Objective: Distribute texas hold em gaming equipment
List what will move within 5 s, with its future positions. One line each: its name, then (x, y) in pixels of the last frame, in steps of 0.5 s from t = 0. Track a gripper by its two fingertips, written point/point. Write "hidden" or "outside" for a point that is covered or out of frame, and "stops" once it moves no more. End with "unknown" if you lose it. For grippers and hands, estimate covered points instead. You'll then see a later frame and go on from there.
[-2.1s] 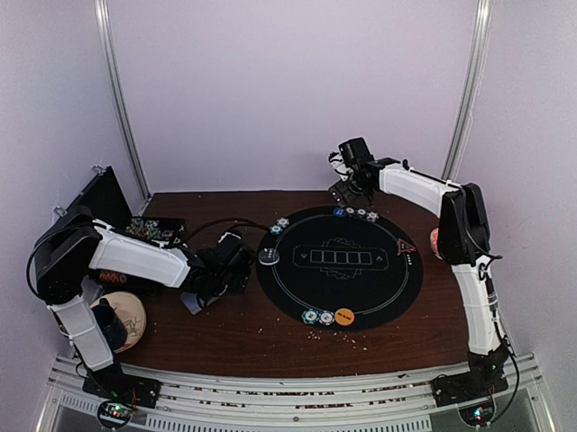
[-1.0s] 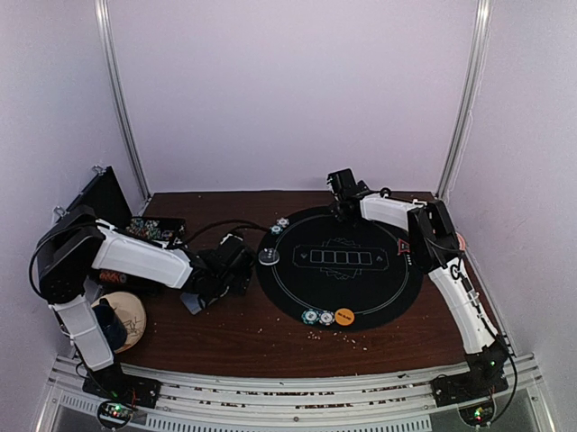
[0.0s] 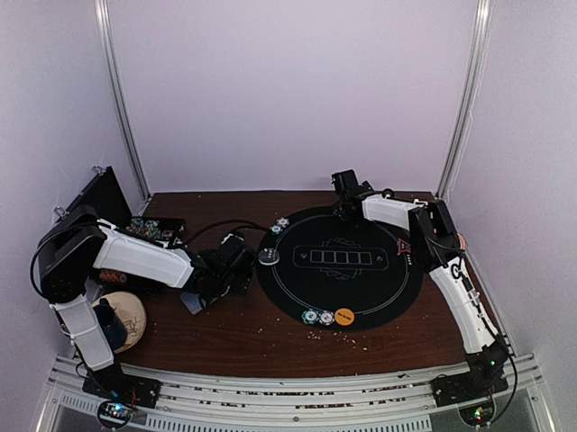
left gripper: (234, 293)/(246, 292) (234, 293)/(246, 292) (234, 293)/(246, 291) (230, 288)/(241, 283) (217, 276)/(225, 263) (208, 276)/(215, 261) (208, 278)/(215, 264) (207, 277)/(214, 263) stops
right gripper: (343, 220)/(356, 220) (343, 214)/(356, 216) (335, 189)/(346, 193) (360, 192)/(374, 193) (350, 233)/(365, 244) (344, 239)/(359, 250) (344, 244)/(358, 257) (342, 247)/(357, 261) stops

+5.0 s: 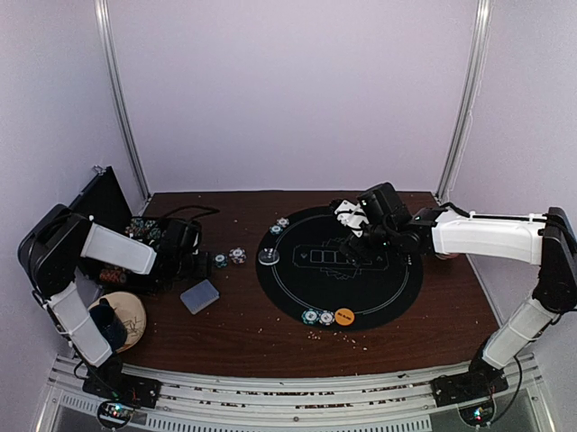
left gripper: (204, 274)/(210, 260) (204, 273)/(209, 260) (204, 271)/(208, 260) (211, 266)/(214, 254) (249, 245)/(253, 234) (259, 246)/(264, 235) (269, 246)/(274, 236) (272, 247)/(278, 235) (272, 248)/(280, 234) (268, 230)/(275, 216) (242, 251)/(249, 238)
right gripper: (341, 250)/(355, 265) (341, 250)/(355, 265) (341, 250)/(355, 264) (343, 248)/(357, 262) (354, 238)/(369, 252) (354, 237)/(369, 250) (354, 235)/(369, 249) stops

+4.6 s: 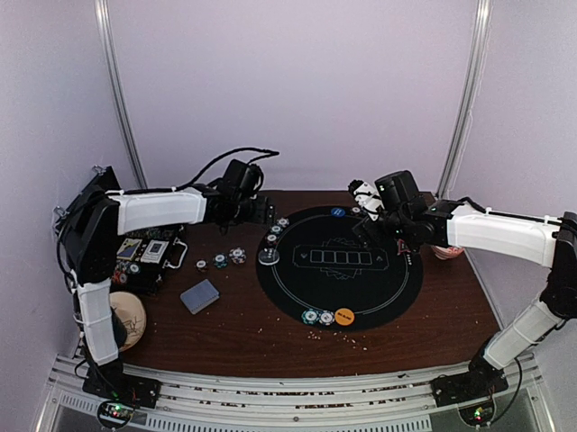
left gripper: (267, 223)/(273, 210) (233, 261)/(240, 248) (217, 268)/(225, 254) (212, 271)/(220, 257) (208, 274)/(216, 260) (206, 275)/(213, 261) (205, 275)/(211, 261) (204, 273)/(209, 262) (204, 271)/(208, 260) (211, 272)/(215, 262) (239, 286)/(245, 276)

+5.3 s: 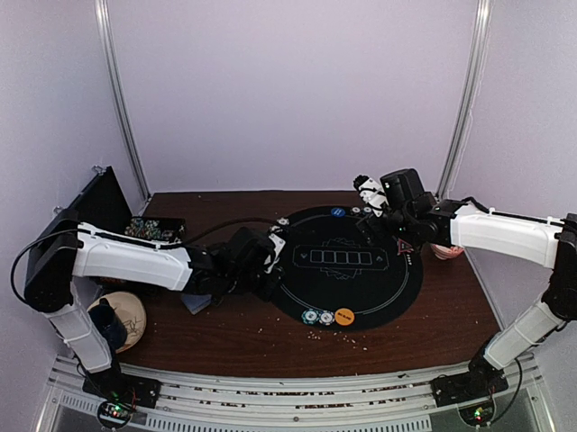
left gripper: (269, 299)/(277, 290) (287, 316)/(298, 305) (286, 320)/(297, 309) (286, 323)/(297, 312) (288, 323)/(299, 312) (288, 324)/(300, 312) (285, 326)/(301, 311) (279, 333)/(298, 317) (278, 337)/(297, 322) (280, 334)/(300, 317) (281, 330)/(301, 313)

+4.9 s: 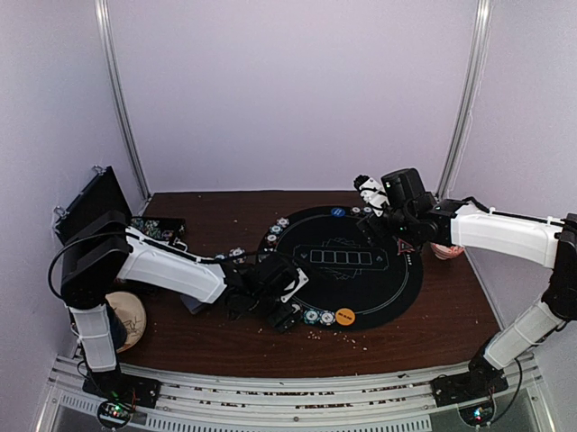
left gripper: (282, 331)/(302, 314) (268, 320)/(283, 305) (220, 294)/(237, 276) (204, 295)/(222, 282) (199, 298)/(215, 290) (197, 302)/(211, 297) (198, 304)/(213, 298) (200, 305)/(214, 296) (202, 306)/(217, 295) (201, 303)/(215, 293) (206, 307)/(219, 294)

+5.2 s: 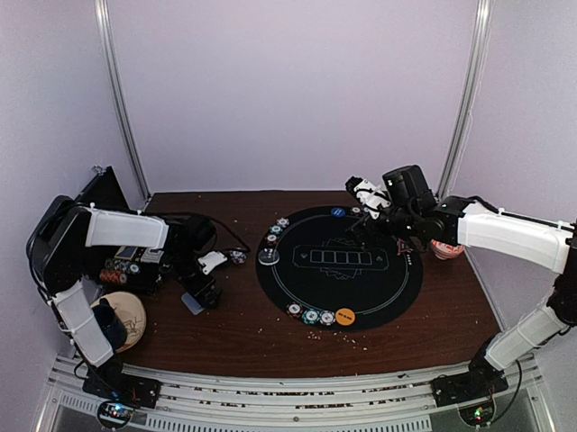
blue deck of cards: (200, 298) (200, 298) (202, 298) (204, 298) (227, 300) stops
left gripper: (208, 309)/(221, 294) (208, 310)/(221, 295) (210, 305)/(222, 291) (212, 303)/(224, 290) (235, 308)/(249, 294) (241, 312)/(254, 301) (236, 313)/(252, 302) (231, 312)/(249, 302) (228, 310)/(245, 301) stops
right gripper: (346, 231)/(364, 247) (345, 231)/(364, 248) (345, 231)/(364, 248) (345, 231)/(364, 248) (346, 230)/(364, 248) (347, 229)/(365, 246) (348, 228)/(366, 245) (347, 229)/(365, 246) (343, 232)/(362, 248) (339, 235)/(358, 250) (331, 238)/(353, 251)

